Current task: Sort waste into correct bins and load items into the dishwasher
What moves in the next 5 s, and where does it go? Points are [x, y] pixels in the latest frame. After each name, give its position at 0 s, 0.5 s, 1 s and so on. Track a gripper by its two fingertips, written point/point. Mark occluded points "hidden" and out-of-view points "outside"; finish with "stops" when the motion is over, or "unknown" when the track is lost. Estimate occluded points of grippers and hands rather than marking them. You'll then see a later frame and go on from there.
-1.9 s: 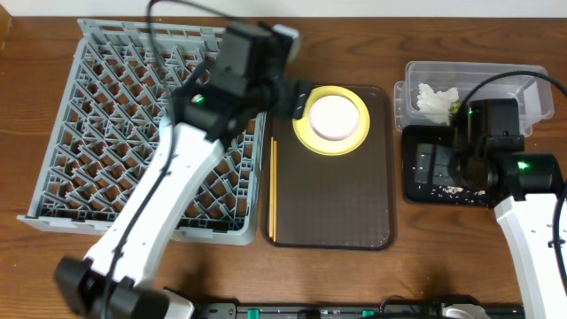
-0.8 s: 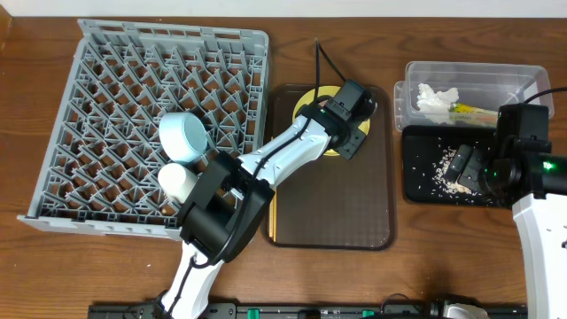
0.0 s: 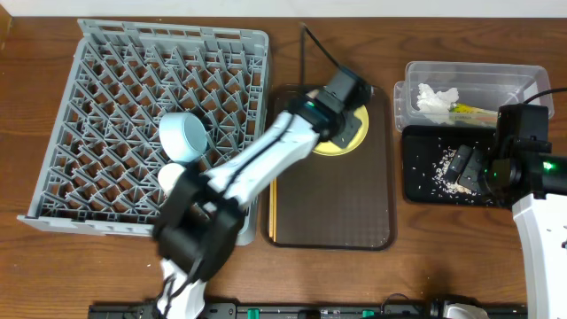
white bowl: [326, 105] [269, 71] [238, 81] [214, 85] [205, 84] [215, 82] [216, 89] [216, 96] [216, 103] hidden [216, 103]
left gripper: [335, 128]/[342, 135] [270, 82]/[278, 87] [237, 72]/[244, 78] [209, 65]/[215, 72] [196, 64]/[203, 70] [206, 58]/[210, 66] [199, 58]/[198, 73] [193, 58]/[185, 80] [190, 58]/[175, 87] [279, 97]/[298, 107] [333, 141]/[355, 160]

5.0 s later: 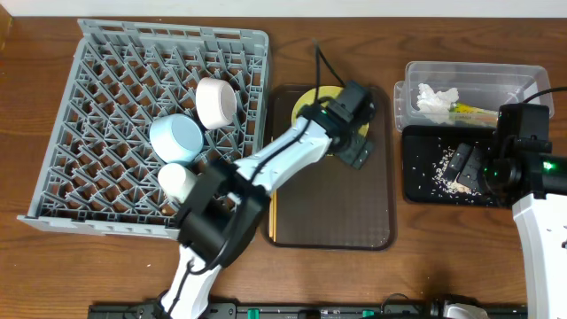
yellow plate: [330, 121] [326, 125] [315, 130] [308, 90] [261, 59] [259, 68] [256, 74] [254, 83] [254, 89] stops
wooden chopstick: [275, 191] [278, 191] [292, 191] stops
left gripper: [337, 144]/[359, 164] [337, 155]/[346, 163] [337, 153]/[344, 160] [317, 107]/[324, 112] [271, 46]/[277, 51] [265, 48]/[271, 54] [259, 50]/[265, 56] [247, 46]/[253, 55] [231, 47]/[237, 70] [257, 125]/[278, 133] [278, 179]/[303, 182]

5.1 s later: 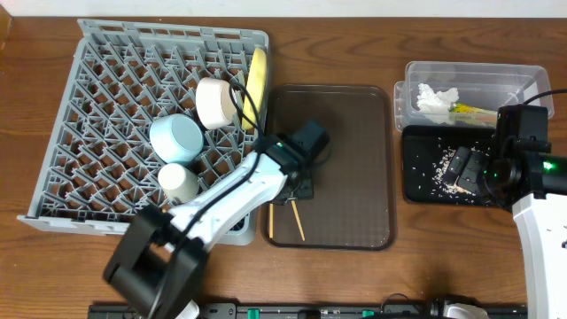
wooden chopstick: [290, 191] [290, 191] [290, 191] [290, 191] [293, 192] [271, 175] [242, 165] [239, 170] stops
left gripper: [282, 188]/[307, 191] [283, 190]/[307, 192] [285, 195]/[308, 197] [287, 197]/[306, 198] [290, 198]/[299, 198] [267, 193]/[274, 194] [238, 181]/[246, 182] [234, 177]/[245, 178] [234, 175]/[256, 177] [262, 191]/[288, 193] [269, 197]/[294, 199]

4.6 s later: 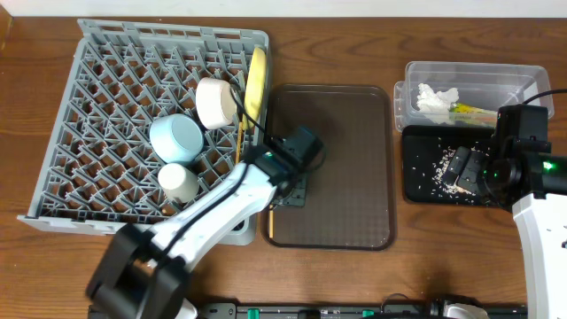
wooden chopstick: [271, 187] [271, 187] [271, 187] [271, 187] [281, 185] [274, 174] [244, 151] [244, 157] [243, 163] stops
left gripper: [269, 195]/[296, 198] [269, 198]/[294, 199] [269, 200]/[290, 200] [269, 200]/[285, 200] [278, 197]/[286, 197] [270, 191]/[278, 191] [239, 176]/[249, 177] [232, 171]/[248, 173] [224, 167]/[246, 170] [206, 174]/[236, 176] [181, 188]/[221, 188]
right gripper: [461, 151]/[446, 181] [461, 151]/[446, 181] [461, 151]/[446, 181] [461, 151]/[446, 181] [461, 151]/[446, 181] [461, 151]/[446, 181] [456, 149]/[442, 179] [433, 141]/[425, 171] [410, 133]/[407, 164] [403, 145]/[413, 168] [407, 171]/[433, 182]

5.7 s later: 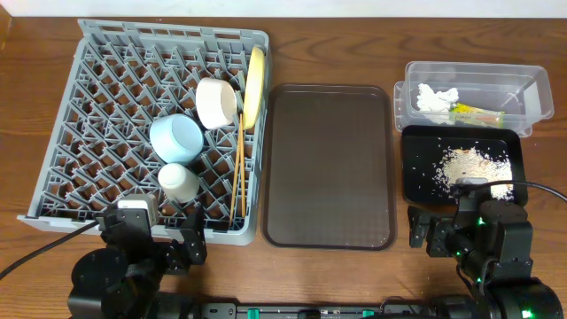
left gripper: [146, 208]/[199, 206] [146, 208]/[199, 206] [146, 208]/[199, 206] [146, 208]/[199, 206] [146, 208]/[199, 206] [145, 209]/[198, 206] [150, 198]/[204, 197] [158, 186]/[211, 186] [165, 180]/[213, 183] stops
right gripper: [412, 207]/[461, 200] [416, 189]/[470, 182] [414, 179]/[470, 174] [407, 183]/[460, 177] stops

